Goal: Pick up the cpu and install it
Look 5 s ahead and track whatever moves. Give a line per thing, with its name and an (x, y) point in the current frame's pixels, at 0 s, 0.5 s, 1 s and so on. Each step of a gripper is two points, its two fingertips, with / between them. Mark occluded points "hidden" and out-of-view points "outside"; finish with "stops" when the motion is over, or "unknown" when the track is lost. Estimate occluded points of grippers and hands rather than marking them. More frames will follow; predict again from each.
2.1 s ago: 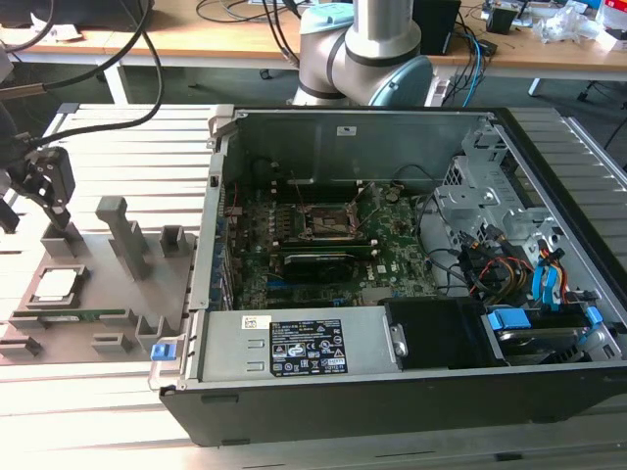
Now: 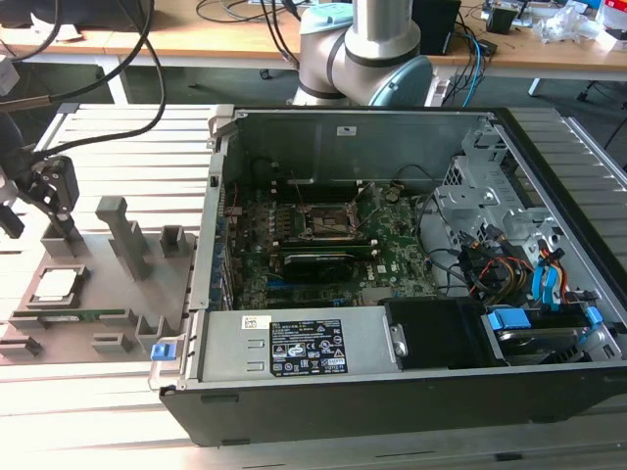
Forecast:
gripper: (67, 244)/(22, 246) (69, 247)/(24, 249) (61, 249)/(16, 252) (62, 251)/(17, 253) (63, 253)/(19, 255) (65, 255)/(21, 257) (66, 257)/(22, 259) (67, 259)/(24, 261) (67, 262)/(24, 265) (67, 275)/(25, 278) (71, 283)/(29, 287)

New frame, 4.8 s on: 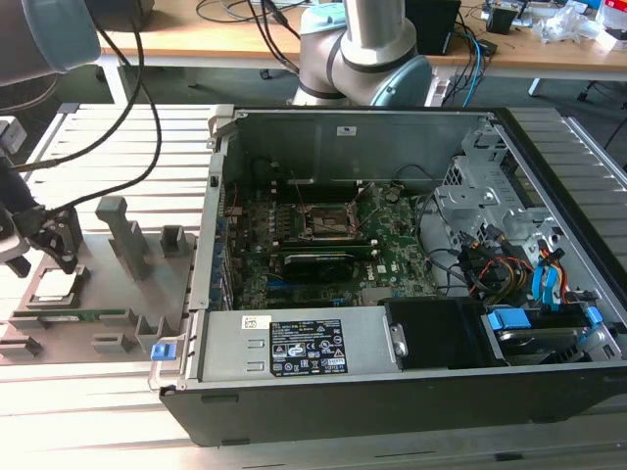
gripper: (70, 280)/(28, 284) (73, 287)/(32, 290) (77, 291)/(36, 293) (74, 292)/(35, 294) stops

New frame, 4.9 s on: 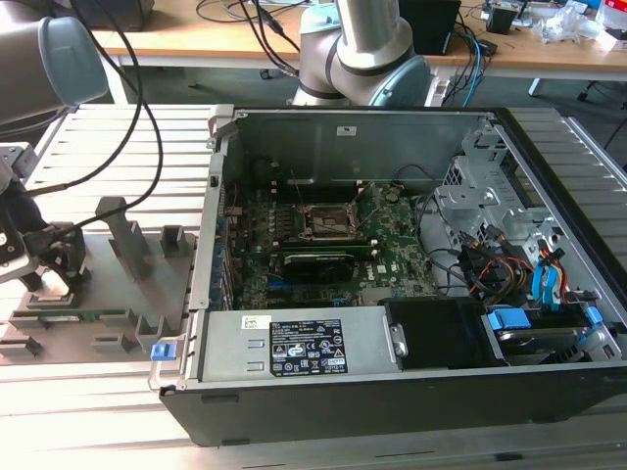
silver square CPU: (56, 285) (54, 282) (53, 280) (52, 279) (48, 276) (45, 273) (42, 269) (39, 266) (34, 261) (30, 256) (26, 252)
gripper: (73, 295)/(39, 297) (72, 293)/(38, 295) (71, 292)/(37, 294) (70, 291)/(36, 293) (68, 288)/(33, 290) (65, 284)/(30, 286) (63, 281)/(27, 283) (59, 277)/(23, 279) (56, 273)/(19, 275) (52, 268)/(15, 270) (49, 264)/(12, 266)

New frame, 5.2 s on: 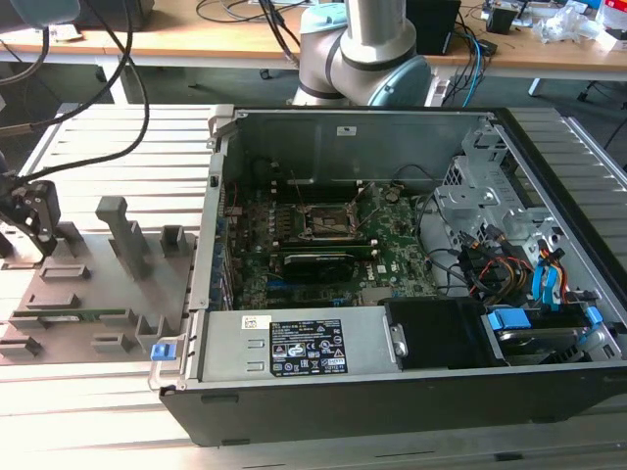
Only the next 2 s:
silver square CPU: (25, 251) (20, 245) (16, 240) (12, 235) (8, 229)
gripper: (48, 263)/(10, 265) (44, 257)/(5, 259) (41, 253)/(2, 255) (37, 249)/outside (33, 243)/outside

